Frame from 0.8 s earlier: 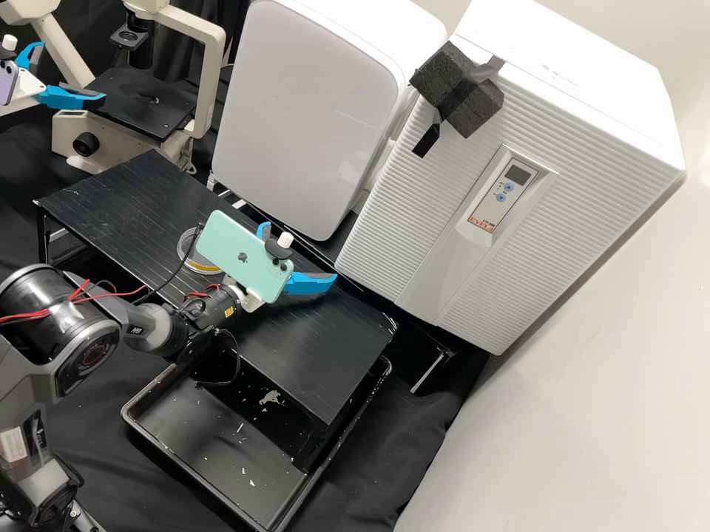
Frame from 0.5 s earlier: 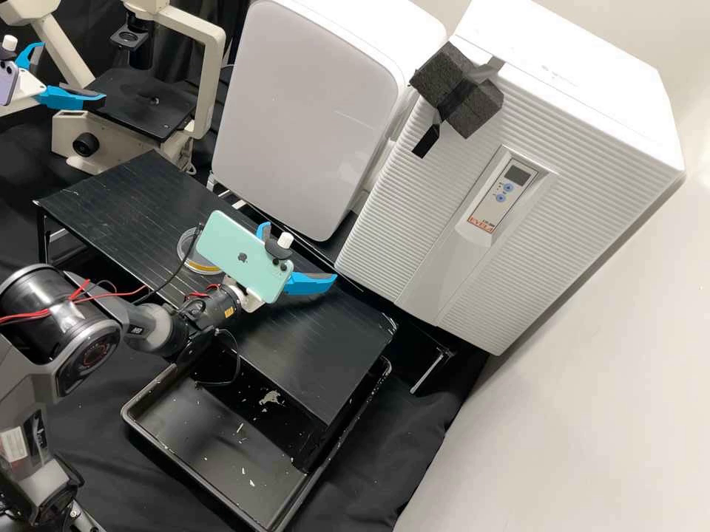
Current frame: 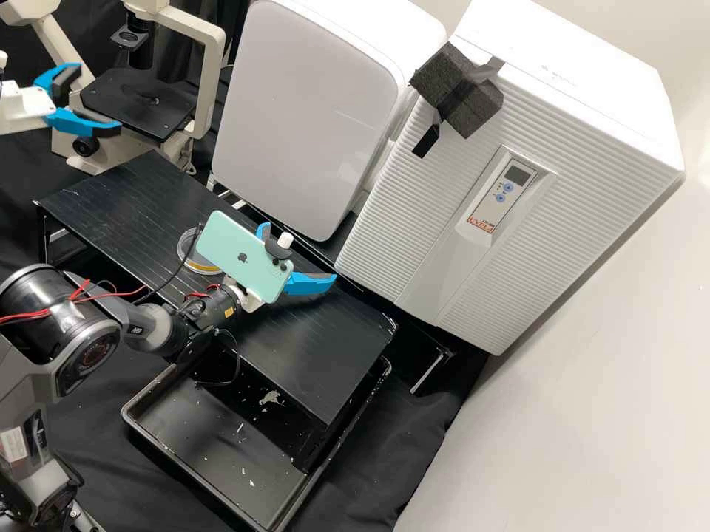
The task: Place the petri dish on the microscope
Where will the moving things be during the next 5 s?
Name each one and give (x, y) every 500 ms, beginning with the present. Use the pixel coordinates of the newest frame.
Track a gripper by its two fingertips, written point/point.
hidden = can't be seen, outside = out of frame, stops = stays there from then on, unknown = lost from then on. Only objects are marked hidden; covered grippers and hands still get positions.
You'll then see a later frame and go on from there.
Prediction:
clear petri dish with yellow label: (203, 250) (203, 250) (203, 250) (203, 250) (203, 250) (203, 250) (203, 249) (203, 248) (197, 243) (162, 197) (132, 147)
left gripper: (81, 65)/(122, 125) (137, 123)/(149, 194) (188, 184)/(174, 264) (202, 207)/(188, 280) (206, 213)/(195, 282) (208, 215)/(200, 277) (209, 217)/(205, 273) (211, 219)/(210, 269) (205, 216)/(202, 263) (163, 172)/(172, 212) (127, 123)/(145, 159)

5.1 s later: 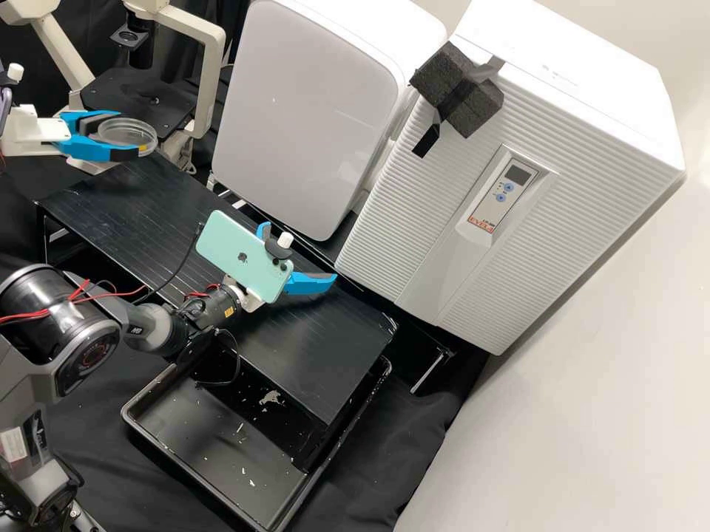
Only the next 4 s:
clear petri dish with yellow label: (126, 137) (109, 102) (133, 100) (139, 96) stops
left gripper: (121, 113)/(140, 149) (94, 81)/(130, 110) (120, 79)/(154, 110) (124, 75)/(159, 107) (124, 73)/(160, 106) (123, 72)/(159, 107) (93, 74)/(140, 112) (54, 71)/(110, 115) (29, 64)/(88, 114)

